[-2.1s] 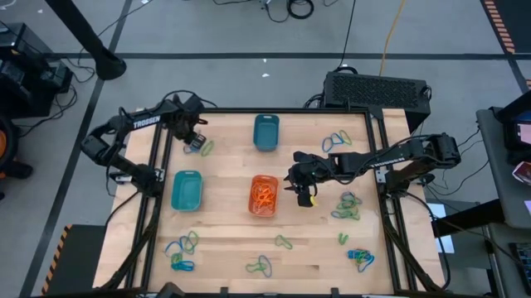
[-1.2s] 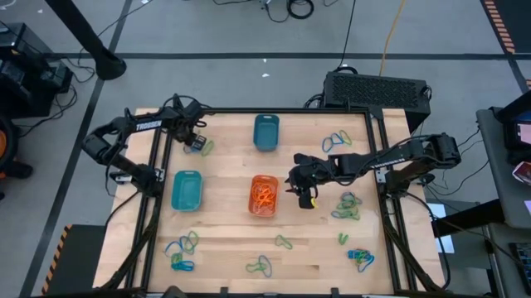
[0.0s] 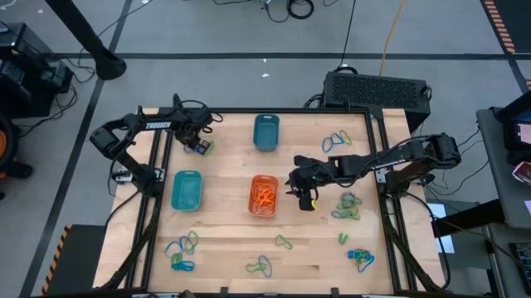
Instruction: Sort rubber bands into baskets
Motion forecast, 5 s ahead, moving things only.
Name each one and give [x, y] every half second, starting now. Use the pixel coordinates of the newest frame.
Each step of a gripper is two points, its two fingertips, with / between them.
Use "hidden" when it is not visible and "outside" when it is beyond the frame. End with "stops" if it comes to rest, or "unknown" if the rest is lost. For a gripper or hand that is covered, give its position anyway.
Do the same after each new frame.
orange rubber band: hidden hidden hidden hidden hidden hidden hidden [254, 173] [265, 186] stops
robot's left gripper: [188, 144]/[192, 147] [190, 143]/[194, 145] [192, 143]/[196, 146] [193, 145]/[197, 148] [196, 141]/[196, 141] [203, 138]/[203, 138] [231, 161]/[231, 161] [257, 190]/[257, 190] [266, 194]/[266, 194] [266, 188]/[266, 188] [266, 189]/[266, 189]
robot's right gripper: [286, 192]/[286, 185] [286, 193]/[285, 185] [286, 193]/[285, 185] [286, 193]/[285, 185] [286, 192]/[285, 185] [287, 193]/[286, 186] [287, 193]/[286, 185] [286, 193]/[285, 185] [311, 195]/[311, 188] [347, 194]/[349, 187] [356, 196]/[359, 189]

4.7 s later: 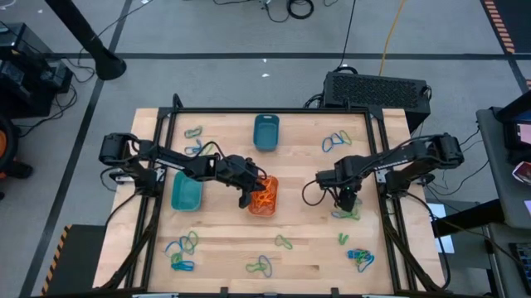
robot's left gripper: [266, 189]/[266, 189] [266, 186]/[266, 187] [266, 180]/[266, 188] [266, 178]/[267, 187] [266, 177]/[267, 186] [265, 178]/[265, 187] [266, 180]/[266, 188] [268, 180]/[268, 189] [273, 182]/[274, 189] [277, 186]/[278, 193] [280, 187]/[280, 194]
robot's right gripper: [351, 195]/[354, 188] [352, 197]/[354, 190] [355, 195]/[355, 193] [355, 197]/[357, 193] [354, 196]/[357, 189] [356, 193]/[356, 193] [345, 178]/[345, 178] [321, 186]/[321, 186] [287, 195]/[287, 195] [286, 189]/[286, 189] [286, 185]/[286, 185]

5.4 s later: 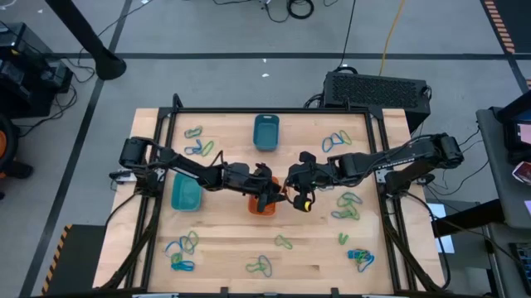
orange rubber band: [285, 190] [285, 190] [275, 193] [266, 196] stops
robot's left gripper: [287, 192]/[288, 199] [287, 196]/[287, 196] [283, 195]/[283, 195] [265, 200]/[265, 200] [263, 200]/[263, 206] [258, 195]/[258, 202] [263, 194]/[261, 201] [275, 194]/[272, 202] stops
robot's right gripper: [287, 184]/[287, 184] [288, 185]/[288, 185] [289, 189]/[290, 183] [305, 216]/[306, 207] [313, 232]/[314, 223] [316, 238]/[318, 229] [344, 252]/[349, 244] [358, 250]/[363, 242] [360, 250]/[365, 242] [360, 249]/[364, 242] [363, 243]/[363, 242]

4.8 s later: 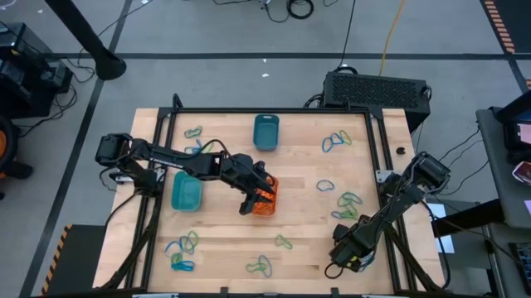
orange rubber band: hidden hidden hidden [301, 214] [298, 210] [297, 210] [292, 208] [270, 195] [267, 197] stops
robot's left gripper: [275, 194]/[273, 201] [274, 194]/[273, 202] [278, 204]/[275, 212] [295, 215]/[294, 221] [299, 209]/[298, 215] [299, 209]/[298, 214] [294, 209]/[293, 209] [269, 192]/[269, 192] [266, 197]/[266, 197] [265, 191]/[267, 200] [258, 184]/[261, 194]
robot's right gripper: [361, 246]/[362, 245] [359, 237]/[359, 237] [325, 219]/[325, 219] [303, 203]/[303, 203] [300, 200]/[300, 200] [299, 202]/[299, 202] [296, 203]/[300, 197] [301, 195]/[307, 185] [316, 193]/[321, 185] [314, 184]/[319, 176] [314, 183]/[319, 175]

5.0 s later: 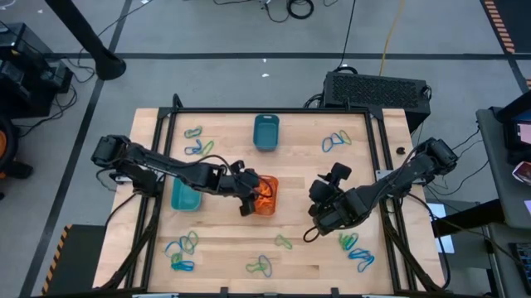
robot's left gripper: [258, 184]/[261, 194] [237, 188]/[239, 198] [226, 182]/[226, 193] [232, 185]/[230, 197] [232, 186]/[230, 197] [236, 191]/[233, 203] [254, 190]/[253, 200] [273, 191]/[274, 199] [277, 194]/[277, 200] [275, 197]/[275, 197] [232, 193]/[232, 193]
robot's right gripper: [314, 183]/[319, 175] [316, 194]/[320, 186] [326, 192]/[330, 187] [323, 182]/[327, 177] [327, 188]/[330, 182] [314, 177]/[314, 177] [281, 180]/[281, 180] [278, 185]/[278, 185] [278, 185]/[278, 185] [278, 187]/[279, 184] [285, 197]/[287, 187]

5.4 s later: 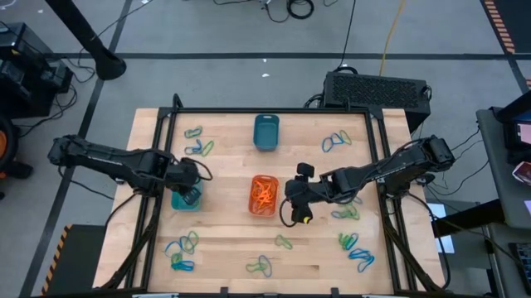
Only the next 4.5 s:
robot's left gripper: [192, 189]/[192, 189] [189, 189]/[190, 191] [187, 191]/[191, 196] [195, 201]/[198, 205] [186, 241]/[187, 248] [180, 243]/[181, 250] [180, 241]/[181, 248] [176, 243]/[176, 248] [172, 243]/[172, 243] [176, 226]/[176, 226]
robot's right gripper: [286, 198]/[288, 188] [288, 198]/[289, 188] [288, 198]/[289, 188] [286, 198]/[288, 188] [291, 201]/[293, 191] [279, 207]/[281, 197] stops

